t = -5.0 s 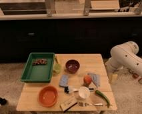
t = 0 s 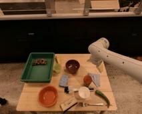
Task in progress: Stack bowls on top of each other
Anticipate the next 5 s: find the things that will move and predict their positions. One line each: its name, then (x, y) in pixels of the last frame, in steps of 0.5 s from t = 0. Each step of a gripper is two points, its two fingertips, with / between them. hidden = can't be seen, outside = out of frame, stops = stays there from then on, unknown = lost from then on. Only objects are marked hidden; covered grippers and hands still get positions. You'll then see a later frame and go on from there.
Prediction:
robot's right gripper: (99, 73)/(88, 64) (100, 73)/(87, 64) (100, 71)/(87, 63) (100, 71)/(87, 63) (100, 70)/(87, 62) (99, 69)/(86, 62) (98, 69)/(86, 63) stops

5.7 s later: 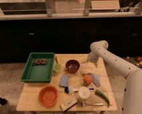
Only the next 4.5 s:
dark purple bowl: (73, 66) (73, 66) (73, 66) (73, 65) (73, 65) (74, 65) (74, 65) stops
robot's right gripper: (95, 69)/(82, 66) (90, 70)/(77, 68) (87, 71)/(75, 69) (87, 71)/(74, 70) (85, 72)/(77, 71) (84, 72)/(78, 71) (82, 71)/(81, 71) (83, 69)/(82, 69) (83, 68)/(81, 67) (81, 66)/(80, 66)

